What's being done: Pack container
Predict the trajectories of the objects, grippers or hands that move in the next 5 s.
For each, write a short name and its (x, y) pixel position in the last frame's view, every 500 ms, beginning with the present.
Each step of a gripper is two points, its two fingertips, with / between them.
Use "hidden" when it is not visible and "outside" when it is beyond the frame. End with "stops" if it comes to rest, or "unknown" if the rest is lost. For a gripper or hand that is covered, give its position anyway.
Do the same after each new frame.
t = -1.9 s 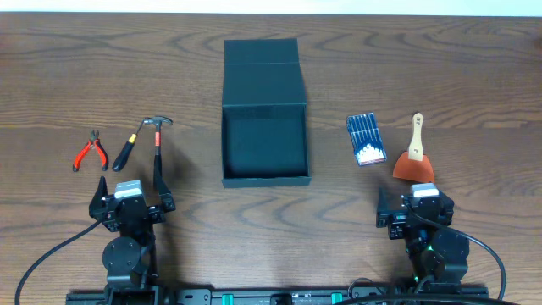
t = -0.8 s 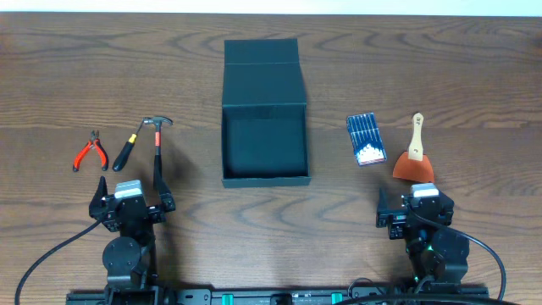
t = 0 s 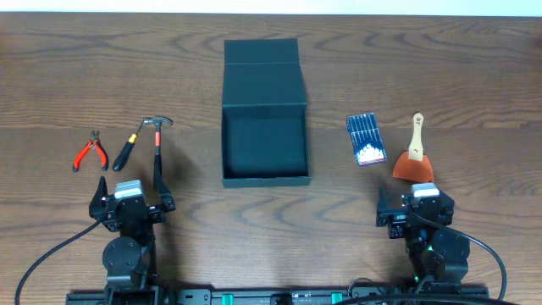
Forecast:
orange scraper with wooden handle: (414, 152) (414, 152) (414, 152) (414, 152) (414, 152) (414, 152) (414, 153) (412, 154) (412, 157) (393, 110) (297, 96)
left gripper: (102, 177)/(159, 177) (135, 177)/(184, 175) (91, 161)/(158, 164) (78, 131)/(143, 127) (73, 117)/(138, 110) stops
right gripper: (381, 188)/(437, 187) (364, 190)/(411, 178) (371, 156)/(423, 151) (414, 128)/(461, 135) (421, 123)/(461, 139) (408, 132)/(440, 145) (406, 135)/(432, 144) (406, 139)/(423, 143) (410, 142)/(421, 144) (389, 96)/(399, 97) (294, 96)/(300, 89)

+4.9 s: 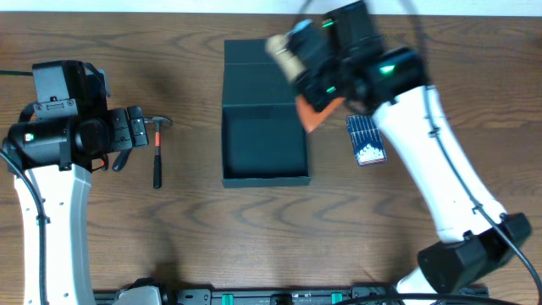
orange scraper with wooden handle: (307, 86) (261, 134) (267, 143) (268, 149) stops
blue precision screwdriver set case: (366, 139) (366, 139) (366, 139) (366, 139) (366, 139) (366, 139) (366, 139) (366, 139) (366, 140) (361, 129) (324, 111)
right gripper: (301, 86)/(309, 79) (265, 138)/(265, 129) (268, 148)/(266, 138) (274, 150)/(272, 126) (302, 132)/(312, 103) (346, 111)/(380, 97) (355, 118)/(395, 110) (353, 129)/(388, 121) (353, 137)/(383, 129) (348, 131)/(376, 124) (317, 119)/(339, 106)

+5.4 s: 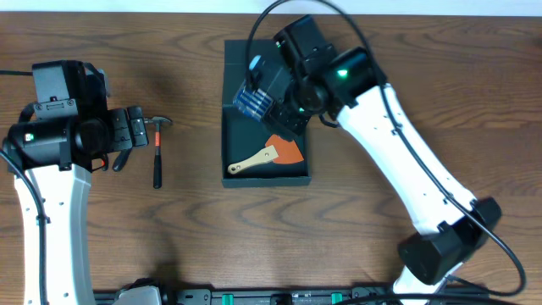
blue precision screwdriver set case: (264, 109) (257, 125) (258, 132) (258, 138) stops
left gripper: (75, 117)/(140, 110) (75, 117)/(140, 110) (75, 117)/(140, 110) (75, 117)/(140, 110) (91, 121)/(157, 110) (122, 128)/(173, 122) (135, 130)/(174, 127) (144, 131)/(171, 130) (152, 131)/(164, 131) (155, 131)/(163, 131) (168, 116)/(177, 119)
right gripper: (268, 128)/(281, 102) (266, 139)/(269, 113) (264, 146)/(269, 118) (262, 153)/(269, 123) (321, 92)/(359, 70) (395, 63)/(447, 67) (404, 66)/(457, 75) (402, 73)/(455, 80) stops

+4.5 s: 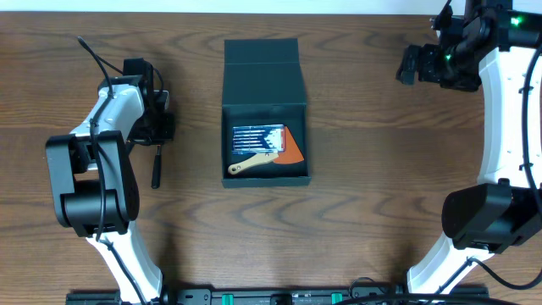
small claw hammer: (158, 152) hidden hidden hidden hidden (264, 143) stops
left gripper: (155, 131)/(163, 131) (168, 116)/(177, 119) (188, 111)/(197, 115) (219, 120)/(227, 126) (250, 130)/(257, 136) (265, 131)/(275, 139) (256, 120)/(276, 132) (180, 113)/(211, 122) (110, 123)/(140, 128) (115, 136)/(137, 141) (121, 142)/(137, 148)

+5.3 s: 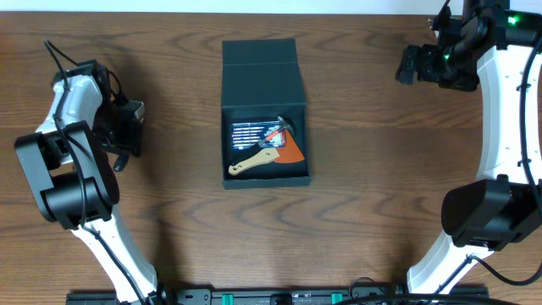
small claw hammer: (264, 141) (264, 141) (264, 141) (264, 141) (270, 141) (284, 141) stops
black and yellow screwdriver: (128, 147) (133, 148) (157, 99) (238, 107) (261, 121) stops
left gripper: (124, 142)/(135, 147) (128, 147)/(136, 149) (152, 99)/(161, 102) (233, 104)/(237, 112) (255, 118)/(256, 127) (254, 117)/(256, 129) (159, 103)/(175, 116) (84, 125)/(113, 126) (80, 145)/(107, 142) (82, 152)/(108, 148) (86, 153)/(103, 150)

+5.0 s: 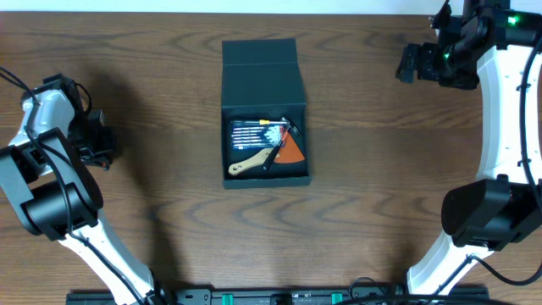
orange scraper with wooden handle: (268, 152) (268, 152) (268, 152) (268, 152) (269, 153) (269, 154) (269, 154) (269, 154) (271, 158) (273, 163) (274, 165)
blue precision screwdriver set case: (258, 136) (258, 136) (258, 136) (258, 136) (258, 136) (256, 136) hidden hidden hidden hidden (261, 147)
red-handled pliers: (91, 152) (86, 124) hidden hidden hidden hidden hidden hidden hidden hidden (257, 149)
dark box with open lid: (265, 114) (265, 114) (265, 114) (265, 114) (265, 114) (265, 114) (265, 114) (265, 114) (269, 118) (274, 121) (276, 123)
left gripper: (86, 153)/(103, 150) (80, 127)/(97, 125) (169, 100)/(185, 109) (246, 127)/(254, 140) (245, 133)/(254, 146) (242, 133)/(253, 146) (270, 155)/(285, 144) (273, 161)/(288, 152) (265, 156)/(279, 155) (257, 151)/(270, 158) (252, 147)/(264, 160)

